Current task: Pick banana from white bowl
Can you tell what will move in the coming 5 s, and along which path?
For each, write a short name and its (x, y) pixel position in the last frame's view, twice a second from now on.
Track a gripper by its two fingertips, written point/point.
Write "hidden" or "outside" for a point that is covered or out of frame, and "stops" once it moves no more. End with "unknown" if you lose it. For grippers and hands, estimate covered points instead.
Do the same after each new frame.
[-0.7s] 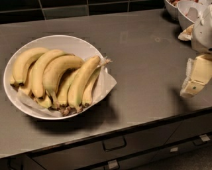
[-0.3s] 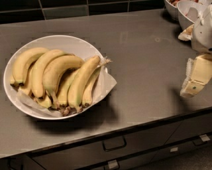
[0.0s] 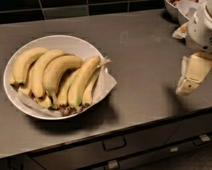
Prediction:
robot gripper: (174, 36)/(180, 94) (145, 32)/(161, 91) (125, 28)/(148, 89) (104, 27)/(134, 86) (74, 30)/(110, 82) (51, 33)/(91, 81) (46, 35)/(80, 75) (39, 35)/(63, 63) (32, 33)/(55, 57) (31, 36)/(52, 57) (37, 43)/(54, 61)

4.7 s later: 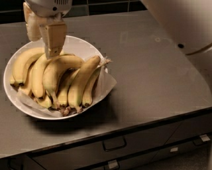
robot gripper: (34, 40)/(52, 58) (39, 45)/(55, 62) (44, 50)/(59, 66) (47, 54)/(61, 69) (47, 57)/(60, 71) (49, 59)/(61, 71) (50, 60)/(63, 73) (51, 62)/(63, 75) (51, 64)/(63, 76) stops

